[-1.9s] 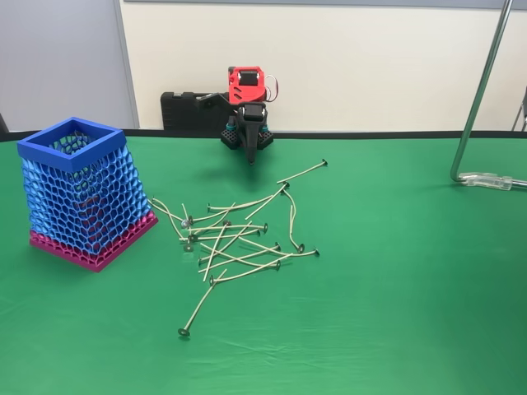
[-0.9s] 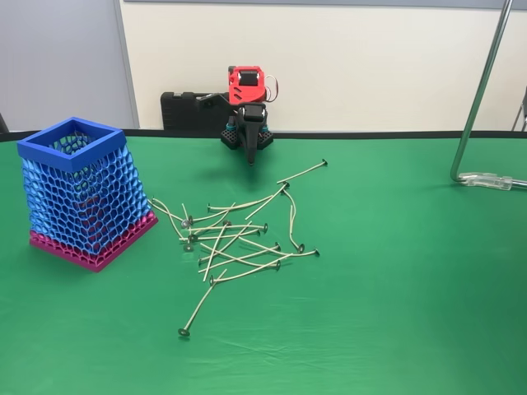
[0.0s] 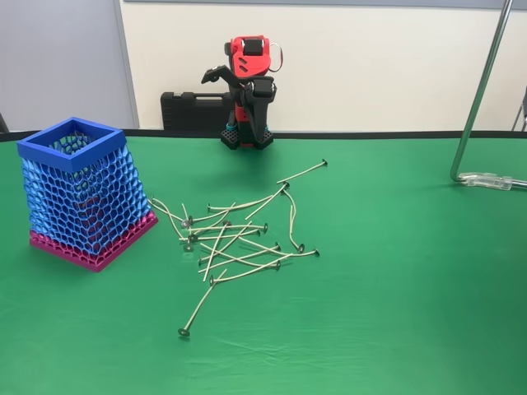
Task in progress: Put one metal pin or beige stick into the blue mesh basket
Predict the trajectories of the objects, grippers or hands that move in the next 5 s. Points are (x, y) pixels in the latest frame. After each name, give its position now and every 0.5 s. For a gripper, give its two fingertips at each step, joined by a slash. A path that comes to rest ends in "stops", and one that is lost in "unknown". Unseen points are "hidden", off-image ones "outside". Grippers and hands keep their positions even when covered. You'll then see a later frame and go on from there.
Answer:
beige stick with metal base: (292, 205) (292, 205) (292, 205) (292, 205) (292, 205) (292, 205) (292, 205) (296, 203) (290, 206) (259, 151) (221, 82)
gripper: (260, 143)/(260, 143) (264, 150)/(264, 150) (270, 159)/(270, 159) (278, 169)/(279, 169) (275, 176)/(284, 180) (278, 181)/(290, 185) (277, 186)/(289, 191) (273, 189)/(283, 194) (272, 189)/(272, 189) (276, 176)/(276, 176) (263, 124)/(263, 124)

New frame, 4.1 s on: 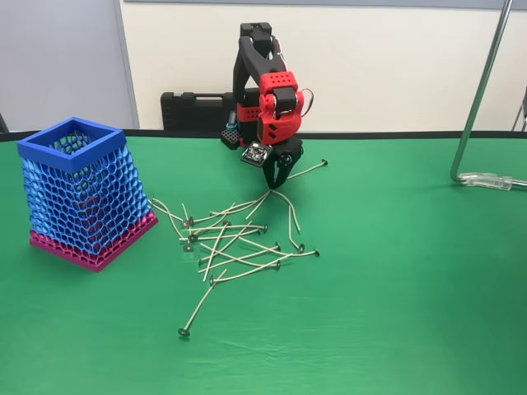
beige stick with metal base: (289, 207) (251, 137) (213, 68) (166, 30) (106, 40) (56, 62) (34, 86) (35, 102) hidden hidden hidden
gripper: (273, 189)/(273, 189) (277, 168)/(277, 168) (251, 108)/(251, 108) (168, 56)/(168, 55) (109, 58)/(109, 58) (86, 99)/(86, 99) (70, 120)/(70, 120) (73, 133)/(72, 133) (72, 131)/(70, 129) (88, 80)/(88, 80) (203, 67)/(203, 67)

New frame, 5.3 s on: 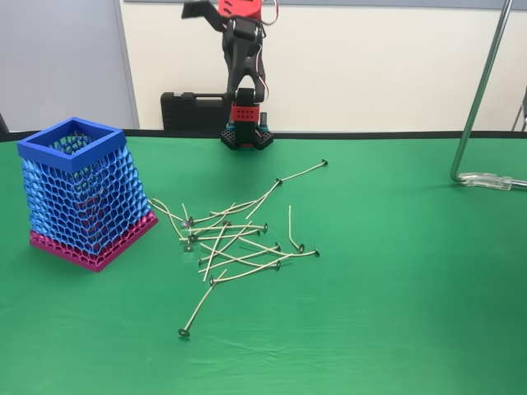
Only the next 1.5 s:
gripper: (236, 92)/(236, 92) (251, 134)/(251, 134) (250, 161)/(250, 161) (249, 165)/(249, 165)

